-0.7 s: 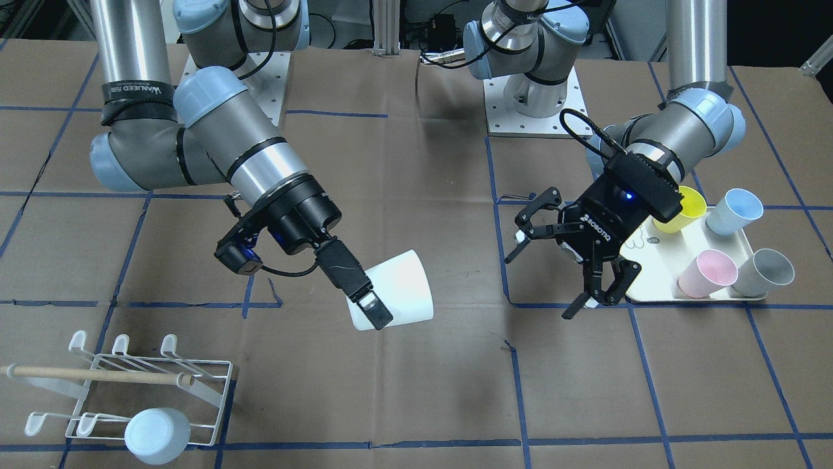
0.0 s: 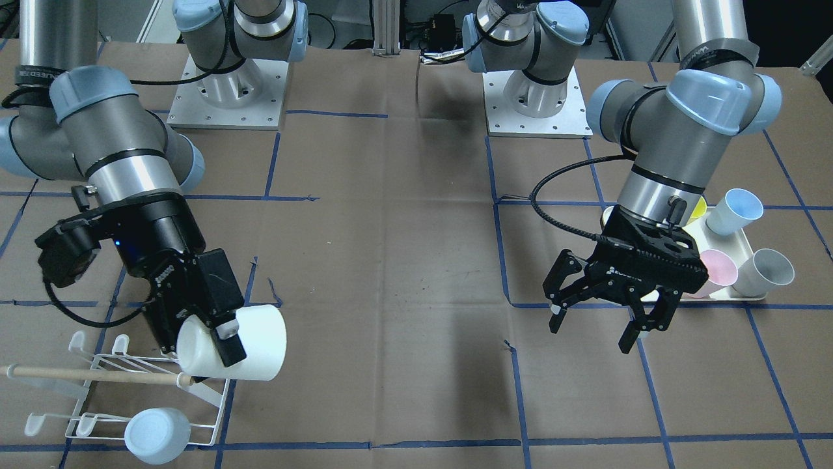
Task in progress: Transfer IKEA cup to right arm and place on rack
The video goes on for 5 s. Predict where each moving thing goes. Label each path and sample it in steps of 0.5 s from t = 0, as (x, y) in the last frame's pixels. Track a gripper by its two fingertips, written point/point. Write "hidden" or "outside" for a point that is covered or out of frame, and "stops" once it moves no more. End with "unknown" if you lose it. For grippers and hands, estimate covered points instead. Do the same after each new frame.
white cup: (234, 344) (155, 373) (77, 403) (2, 431) (17, 431) (32, 430) (47, 428) (59, 427) stops
robot's left gripper: (620, 349)/(556, 330) (604, 257)/(543, 251) (597, 189)/(538, 187) (596, 186)/(536, 185) (597, 186)/(537, 184) (600, 185)/(540, 184) (603, 187)/(542, 187) (602, 188)/(542, 188) (601, 184)/(541, 185) stops
robot's right gripper: (236, 363)/(210, 378) (99, 393)/(52, 408) outside outside (13, 453)/outside (39, 441)/outside (46, 433)/outside (31, 415)/outside (28, 366)/outside (99, 271)/(29, 273) (211, 180)/(145, 177)

